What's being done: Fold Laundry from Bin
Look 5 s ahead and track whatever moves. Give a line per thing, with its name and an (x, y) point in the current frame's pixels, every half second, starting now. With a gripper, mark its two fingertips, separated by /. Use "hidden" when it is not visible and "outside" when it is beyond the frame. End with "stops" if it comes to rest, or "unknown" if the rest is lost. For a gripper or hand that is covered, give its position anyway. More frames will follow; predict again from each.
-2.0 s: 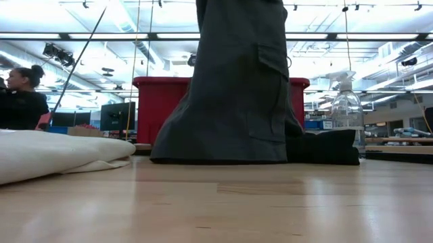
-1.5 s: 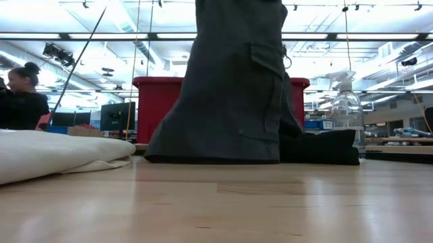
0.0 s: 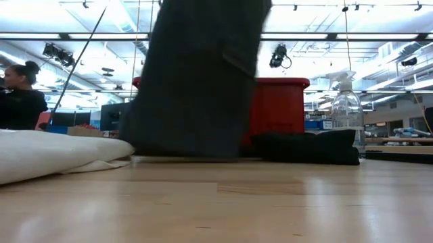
dark gray cargo shorts: (195, 78) (275, 90) (313, 100) (292, 97) (265, 108) (239, 119) (230, 123) (226, 122) (225, 120) stops
robot's left gripper: outside outside outside (217, 43)/(218, 41) (211, 107)/(215, 103) (205, 45)/(213, 36) outside outside (133, 33)/(146, 18) (183, 6)/outside outside
robot's right gripper: outside outside outside (318, 64)/(318, 65) (309, 105)/(310, 107) (262, 37)/(263, 51) (306, 101)/(313, 111) (298, 146)/(300, 148) (335, 167)/(335, 171) (340, 93)/(338, 102) outside

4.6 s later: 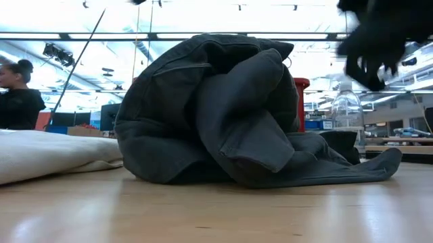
dark gray cargo shorts: (227, 118) (227, 118) (227, 118) (227, 118) (223, 120) (219, 115) (202, 106) (196, 104) (191, 106) (188, 108) (187, 109)
robot's left gripper: outside outside outside (266, 34)/(274, 20) (269, 72)/(275, 62) (228, 21)/(228, 20) (192, 0)/outside (191, 1)/outside (186, 9)/(187, 7) (181, 14)/(182, 13) (179, 17)/(180, 16)
robot's right gripper: (337, 52)/(334, 63) outside outside/(310, 7) (326, 17)/(334, 33) (329, 17)/(338, 36) (314, 8)/(322, 25) (258, 48)/(262, 59) (232, 106)/(232, 113) (239, 118)/(239, 118) (259, 64)/(259, 64) (220, 111)/(222, 120)

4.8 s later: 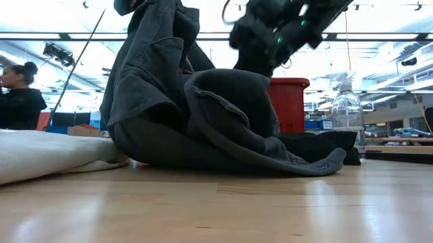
dark gray cargo shorts: (188, 108) (186, 110) (191, 113) (242, 94) (244, 98) (231, 109) (224, 114) (226, 116) (227, 117) (228, 119) (228, 111)
robot's left gripper: (181, 15)/(182, 14) (175, 21)/(177, 19) (164, 32)/(165, 31) (181, 7)/(182, 6) (149, 33)/(149, 31) (113, 43)/(116, 30) (87, 58)/(89, 51) (80, 77)/(84, 70) (108, 75)/(110, 68) (105, 84)/(105, 82) (111, 77)/(111, 76)
robot's right gripper: (222, 87)/(223, 94) (219, 126)/(219, 134) (261, 93)/(261, 94) (357, 31)/(357, 31) (352, 54)/(352, 54) (313, 98)/(313, 98) (298, 37)/(297, 43) (334, 23)/(330, 47) (373, 67)/(359, 89) (348, 76)/(335, 93) (334, 91)/(334, 92)

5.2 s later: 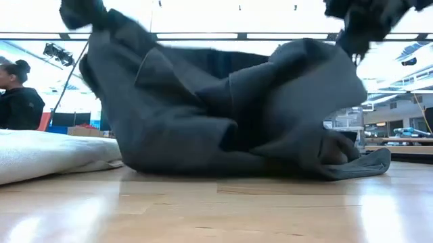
dark gray cargo shorts: (227, 105) (247, 73) (233, 71) (216, 85) (201, 93) (195, 97) (200, 100) (166, 112) (159, 129) stops
robot's left gripper: (114, 36)/(114, 35) outside outside outside outside outside outside outside (30, 66)/(31, 66) (35, 63)/(35, 63) (54, 54)/(50, 54)
robot's right gripper: (328, 59)/(327, 60) outside outside outside outside outside outside (250, 39)/(250, 39) (223, 102)/(225, 104) (215, 6)/(225, 24) outside

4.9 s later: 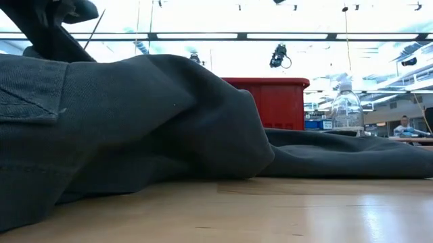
dark gray cargo shorts: (159, 132) (159, 132) (181, 149) (177, 148) (176, 149) (174, 149) (172, 152) stops
robot's left gripper: (51, 56)/(48, 56) (63, 60)/(60, 60) (50, 64)/(47, 63) (50, 56)/(47, 55) (56, 55)/(53, 53) (65, 52)/(62, 50) (63, 82)/(56, 80) (53, 98)/(46, 97) (76, 93)/(71, 90) (61, 94)/(55, 92) (65, 95)/(59, 92)
robot's right gripper: outside outside/(66, 44) (227, 169)/(231, 166) (318, 33)/(310, 51) outside outside/(296, 13) outside outside outside outside (124, 43)/(179, 101)

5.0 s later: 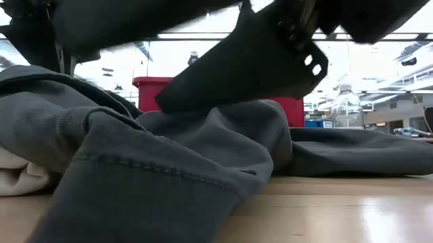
dark gray cargo shorts: (172, 153) (189, 147) (236, 123) (259, 87) (240, 98) (233, 115) stops
folded cream cloth: (42, 165) (42, 165) (50, 169) (57, 171) (55, 175) (53, 182) stops
robot's left gripper: (65, 95)/(59, 92) (77, 97)/(74, 95) (38, 84)/(36, 80) outside outside outside (114, 10)/outside (118, 72)/(118, 52) (106, 87)/(124, 67) (94, 80)/(124, 57) (88, 80)/(116, 60)
robot's right gripper: (124, 43)/(179, 101) (168, 168)/(185, 167) outside outside outside outside (293, 1)/(289, 22) (204, 70)/(205, 80) (216, 113)/(212, 122) (215, 118)/(214, 120) (215, 115)/(215, 116)

